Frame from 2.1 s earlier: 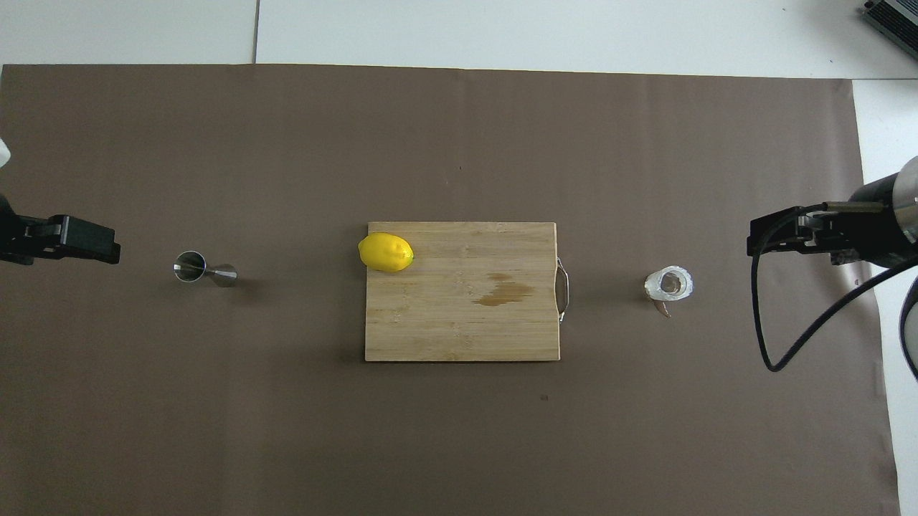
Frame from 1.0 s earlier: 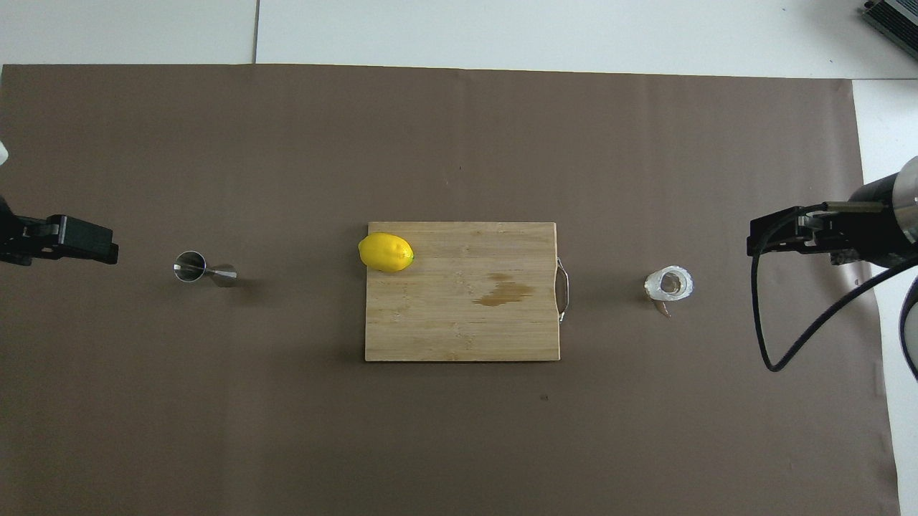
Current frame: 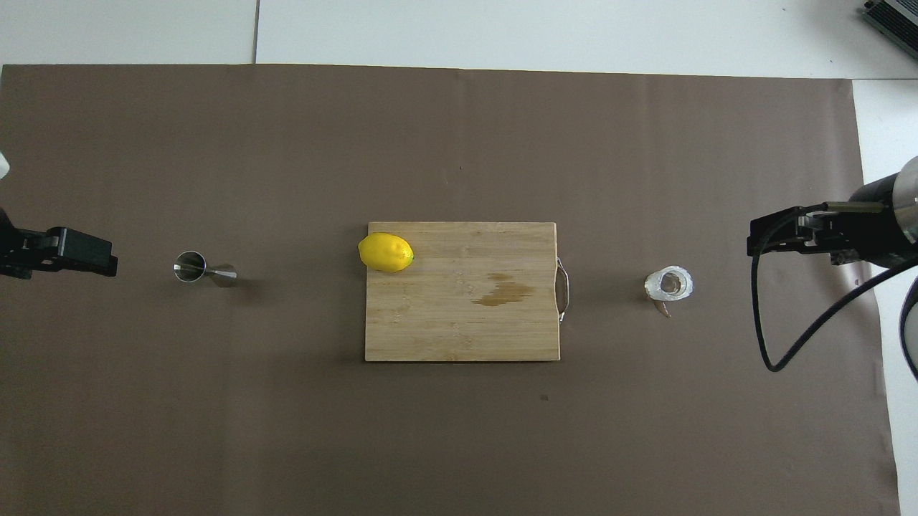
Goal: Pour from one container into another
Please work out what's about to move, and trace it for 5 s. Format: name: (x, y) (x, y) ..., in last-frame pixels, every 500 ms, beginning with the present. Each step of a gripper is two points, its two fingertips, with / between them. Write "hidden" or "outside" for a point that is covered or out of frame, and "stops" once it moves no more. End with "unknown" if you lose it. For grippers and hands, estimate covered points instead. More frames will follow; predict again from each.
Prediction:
robot's left gripper: (107, 265)/(27, 269) (123, 274)/(68, 294) (138, 274)/(103, 308) (184, 286)/(156, 327) (166, 280)/(151, 331) (157, 244)/(156, 303) (168, 237)/(170, 294) (185, 244)/(185, 299) (197, 249)/(196, 304) stops

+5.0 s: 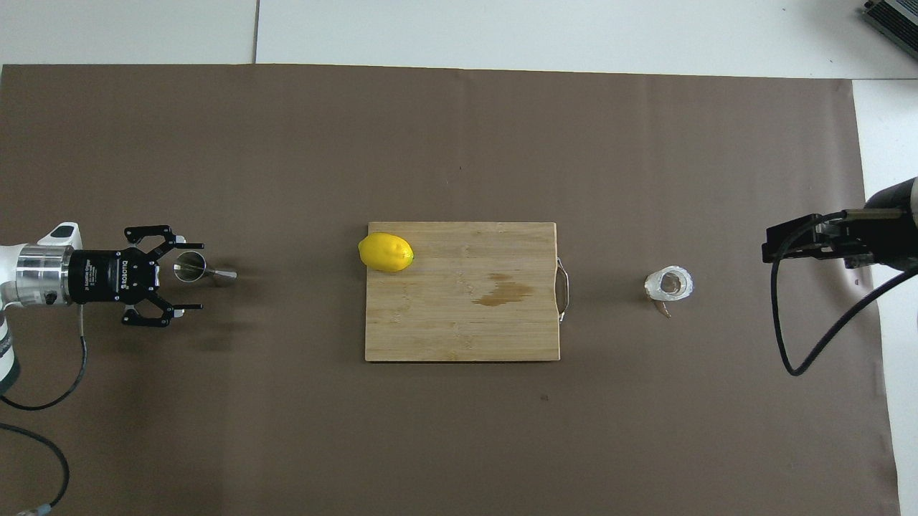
steel jigger: (205, 269) (205, 270) (205, 271) (205, 271) (205, 275) (207, 276) (228, 270) (280, 262) (332, 255) (391, 250) (457, 259)
robot's left gripper: (201, 247)/(200, 302) (202, 250)/(201, 302) (199, 251)/(198, 301) (199, 251)/(199, 301) (204, 257)/(203, 296) (206, 262)/(206, 289) (211, 257)/(211, 285) (236, 251)/(235, 280) (312, 235)/(310, 265) (398, 230)/(397, 260) (469, 245)/(473, 273)

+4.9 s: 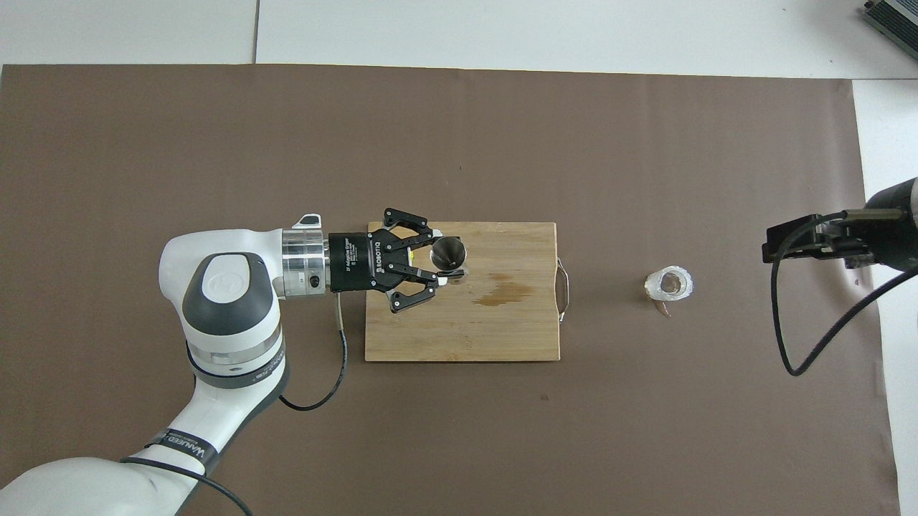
steel jigger: (449, 255) (484, 270) (492, 276) (498, 281) (501, 286) stops
robot's left gripper: (456, 239)/(459, 268) (492, 256)/(498, 283) (504, 261)/(511, 287) (506, 268)/(513, 293) (502, 262)/(513, 299) (490, 248)/(505, 302) (463, 233)/(469, 291) (420, 213)/(411, 273) (373, 206)/(351, 260) (330, 212)/(290, 250) (248, 217)/(195, 232)
robot's right gripper: (847, 258)/(769, 253) (847, 258)/(769, 253) (847, 258)/(769, 253) (846, 258)/(768, 254) (840, 258)/(762, 255) (839, 256)/(761, 252) (813, 242)/(742, 254) (784, 248)/(726, 280) (748, 237)/(717, 289) (722, 240)/(722, 295) (691, 254)/(702, 306)

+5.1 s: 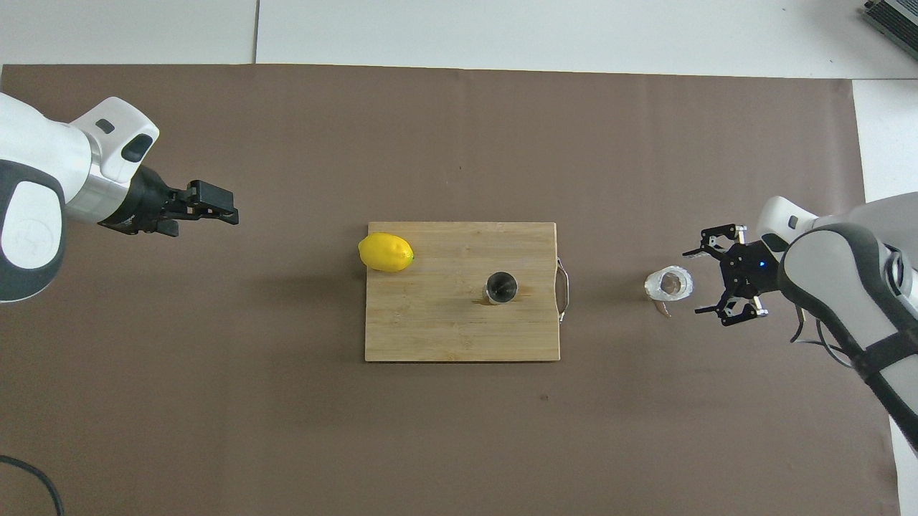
small clear glass: (668, 284) (668, 284) (668, 284) (667, 289) (667, 291) (665, 278) (635, 268) (590, 261) (564, 264) (543, 269) (528, 276)
robot's left gripper: (231, 215)/(176, 227) (174, 225)/(107, 232) (140, 239)/(66, 246) (115, 238)/(41, 248) (117, 250)/(42, 259) (108, 262)/(28, 269) (120, 262)/(39, 267) (116, 262)/(35, 267) stops
robot's right gripper: (686, 257)/(698, 307) (667, 266)/(680, 314) (660, 268)/(672, 316) (658, 273)/(667, 309) (659, 279)/(665, 305) (662, 267)/(666, 294) (630, 256)/(632, 285) (588, 249)/(588, 279) (554, 250)/(553, 281) (542, 255)/(541, 286) (542, 259)/(545, 290)

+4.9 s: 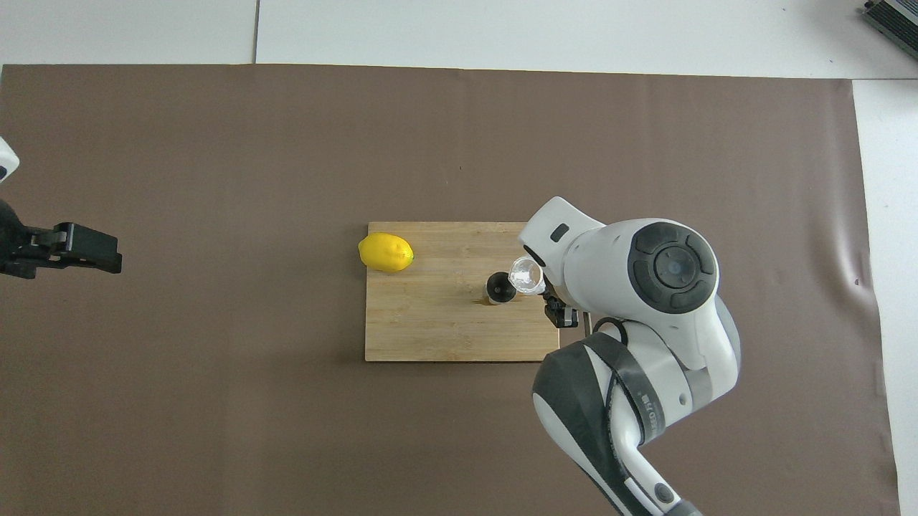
small clear glass: (528, 275) (528, 280) hidden hidden hidden (539, 252) (539, 251) (539, 252) hidden hidden hidden
robot's right gripper: (543, 257)/(544, 288) (548, 255)/(555, 286) (543, 249)/(554, 279) (535, 244)/(550, 272) (532, 240)/(549, 267) (530, 235)/(549, 262) (530, 232)/(551, 258) (530, 233)/(550, 259) (534, 238)/(551, 266) (536, 244)/(551, 273) (533, 248)/(545, 278)

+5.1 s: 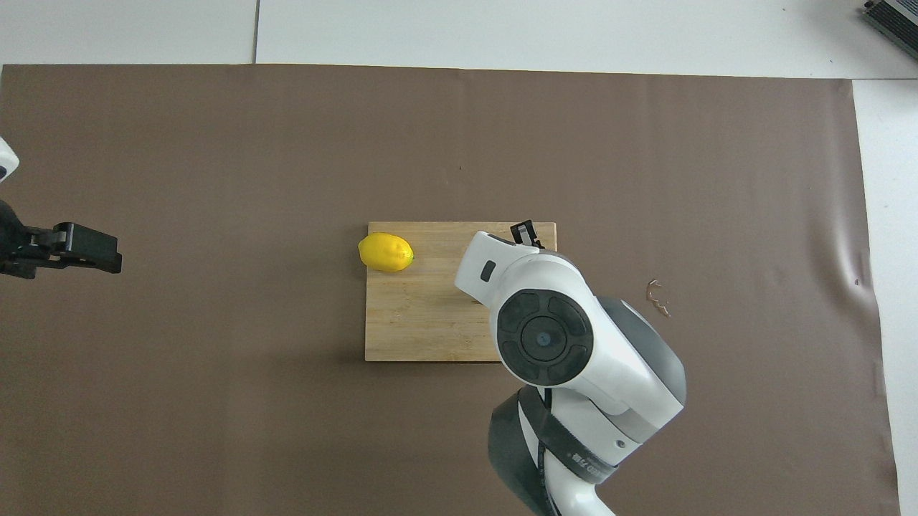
small clear glass: hidden (531, 271) (557, 260) (584, 267) (612, 283) (645, 289) (673, 295) (685, 296) stops
robot's right gripper: (534, 248)/(545, 278) (547, 246)/(552, 277) (569, 241)/(572, 273) (583, 254)/(586, 283) (610, 269)/(612, 297) (639, 275)/(641, 302) (670, 282)/(672, 308) (680, 282)/(682, 308) (685, 283)/(686, 309) (688, 275)/(690, 315) (707, 250)/(704, 302)

